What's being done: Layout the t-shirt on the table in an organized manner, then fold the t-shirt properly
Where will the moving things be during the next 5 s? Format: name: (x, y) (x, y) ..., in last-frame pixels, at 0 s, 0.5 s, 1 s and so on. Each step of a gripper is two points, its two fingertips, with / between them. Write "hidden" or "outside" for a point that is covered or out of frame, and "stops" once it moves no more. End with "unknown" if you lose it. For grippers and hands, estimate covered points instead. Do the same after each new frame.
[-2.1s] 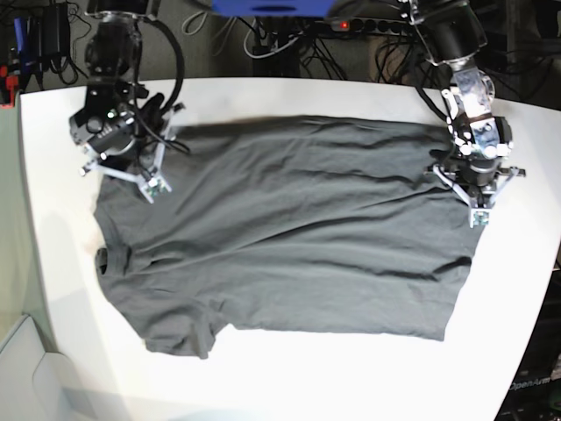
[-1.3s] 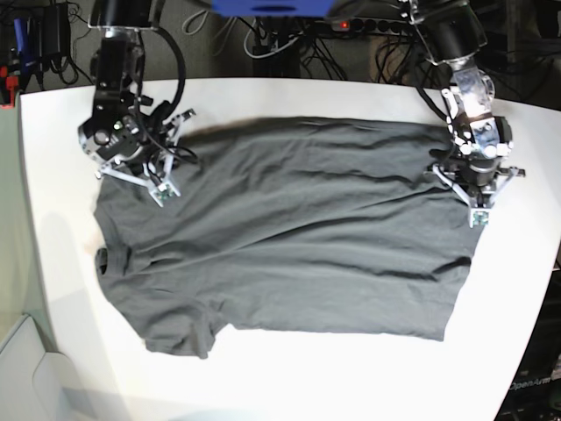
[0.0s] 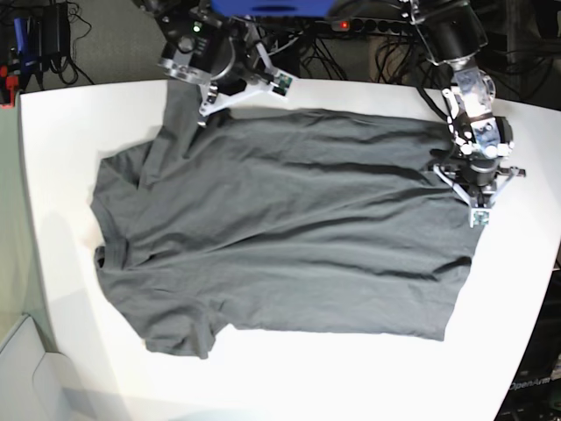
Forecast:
robot's right gripper: (250, 74)/(248, 79) (185, 102)/(172, 116) (194, 96)/(180, 113) (202, 93)/(188, 109) (256, 73)/(252, 79) (244, 80)/(240, 85) (238, 67)/(232, 77) (222, 69)/(219, 74) (224, 51)/(204, 88) (173, 72)/(149, 109) (145, 151)/(113, 183)

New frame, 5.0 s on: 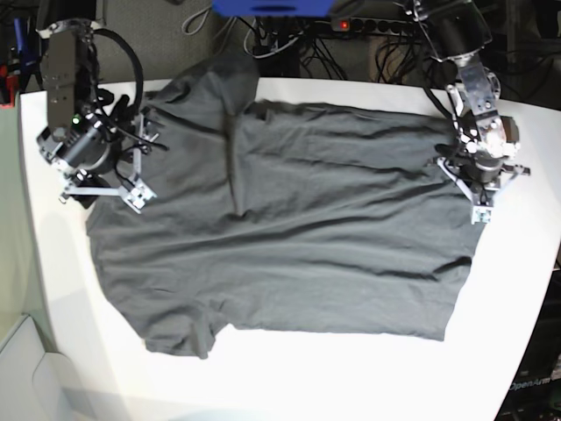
gray t-shirt: (275, 218) (275, 218) (276, 218) (270, 219) (265, 220) (264, 220) (264, 220) (267, 220) (279, 219) (291, 218) (294, 217)
robot's left gripper: (471, 187)/(471, 187) (480, 219)/(480, 219) (471, 260)/(471, 260) (459, 268)/(459, 268) (445, 310)/(445, 310) (443, 294)/(443, 294) (480, 284)/(480, 284) (414, 322)/(414, 322) (437, 285)/(437, 285) (473, 269)/(473, 269) (474, 292)/(474, 292)
robot's right gripper: (145, 151)/(113, 183) (135, 175)/(127, 183) (145, 219)/(141, 222) (128, 253)/(124, 256) (127, 281)/(123, 283) (123, 277)/(118, 281) (127, 244)/(123, 248) (127, 244)/(123, 248) (137, 237)/(133, 241) (135, 230)/(131, 234) (152, 231)/(148, 235)

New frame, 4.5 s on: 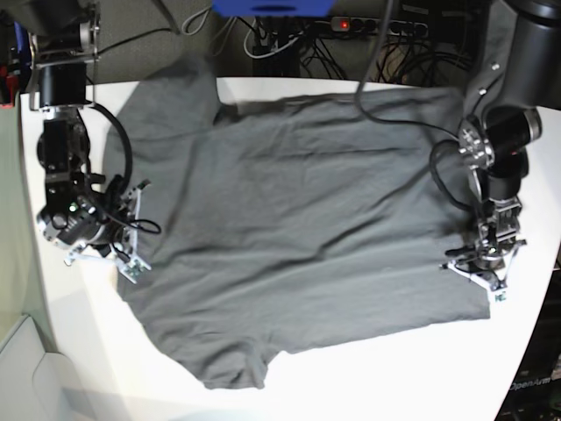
gray t-shirt: (291, 218) (294, 217) (296, 216) (296, 216) (294, 216) (280, 218) (263, 220) (262, 220) (262, 220) (265, 221) (280, 227)
robot's left gripper: (473, 269)/(473, 269) (474, 292)/(474, 292) (503, 265)/(502, 265) (505, 198)/(505, 198) (506, 190)/(506, 190) (508, 186)/(508, 186) (499, 198)/(499, 198) (471, 172)/(471, 172) (469, 185)/(469, 185) (433, 200)/(433, 200) (468, 208)/(468, 209)
robot's right gripper: (135, 230)/(131, 234) (152, 231)/(148, 235) (176, 291)/(172, 293) (177, 288)/(172, 290) (170, 268)/(166, 269) (123, 279)/(119, 279) (93, 299)/(89, 298) (102, 308)/(97, 308) (123, 292)/(118, 293) (123, 272)/(118, 273) (118, 271)/(114, 272)

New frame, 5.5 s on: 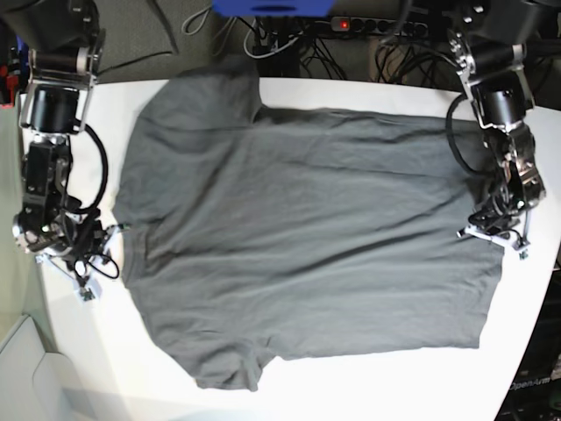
robot's left gripper: (483, 228)/(482, 228) (485, 244)/(485, 244) (532, 195)/(513, 201) (542, 155)/(511, 162) (535, 129)/(507, 137) (527, 135)/(501, 145) (514, 142)/(512, 143) (507, 146)/(505, 147) stops
robot's right gripper: (112, 258)/(107, 259) (110, 248)/(105, 250) (107, 216)/(82, 229) (111, 167)/(84, 177) (109, 147)/(83, 156) (110, 141)/(84, 150) (111, 124)/(85, 131) (140, 113)/(113, 120) (164, 85)/(140, 90) (190, 85)/(166, 93) (196, 90)/(174, 95)

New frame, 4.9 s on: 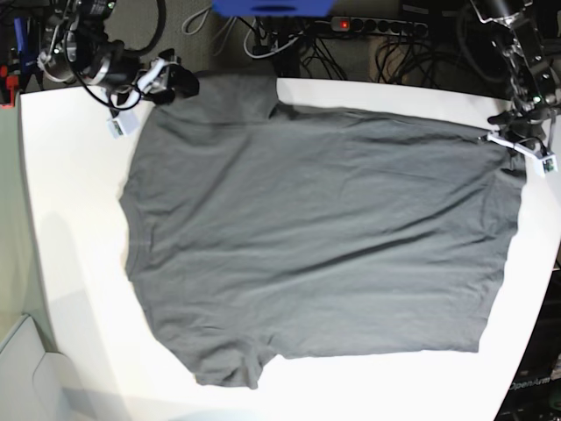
gray t-shirt: (310, 229) (310, 229) (311, 229) (308, 228) (304, 227) (301, 236) (302, 252) (302, 261) (302, 265) stops
robot's left gripper: (506, 147)/(504, 148) (506, 147)/(504, 148) (506, 148)/(504, 148) (498, 151)/(496, 152) (485, 157)/(484, 158) (497, 186)/(495, 187) (511, 214)/(510, 215) (509, 217)/(507, 217) (502, 226)/(500, 227) (508, 219)/(496, 226) (518, 209)/(491, 224)
robot's right gripper: (195, 90)/(174, 95) (197, 96)/(175, 101) (207, 105)/(205, 106) (175, 128)/(173, 129) (168, 149)/(166, 150) (165, 164)/(163, 165) (155, 199)/(153, 200) (157, 220)/(155, 221) (169, 233)/(167, 234) (165, 246)/(160, 248) (164, 225)/(138, 235)

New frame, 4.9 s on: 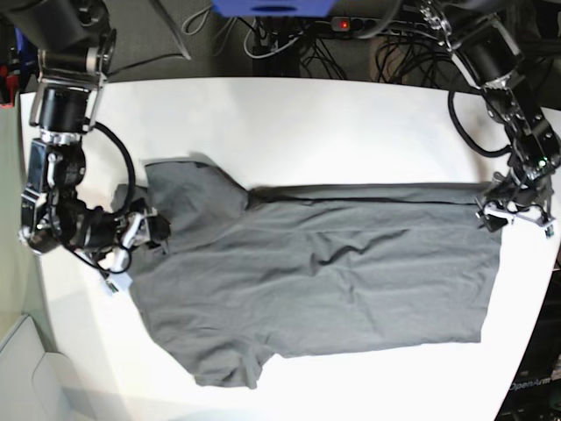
robot's left gripper: (516, 213)/(489, 227) (529, 196)/(504, 211) (528, 190)/(502, 205) (527, 186)/(502, 201) (527, 182)/(501, 197) (527, 183)/(502, 198) (527, 182)/(502, 197) (526, 177)/(500, 191) (532, 182)/(506, 196) (531, 182)/(493, 203) (523, 183)/(490, 204)
robot's right gripper: (168, 233)/(143, 243) (182, 175)/(155, 190) (179, 167)/(154, 179) (174, 169)/(149, 179) (181, 176)/(157, 185) (191, 169)/(189, 169) (176, 243)/(175, 244) (197, 310)/(196, 311) (198, 308)/(196, 308) (200, 277)/(172, 284) (160, 256)/(130, 264)

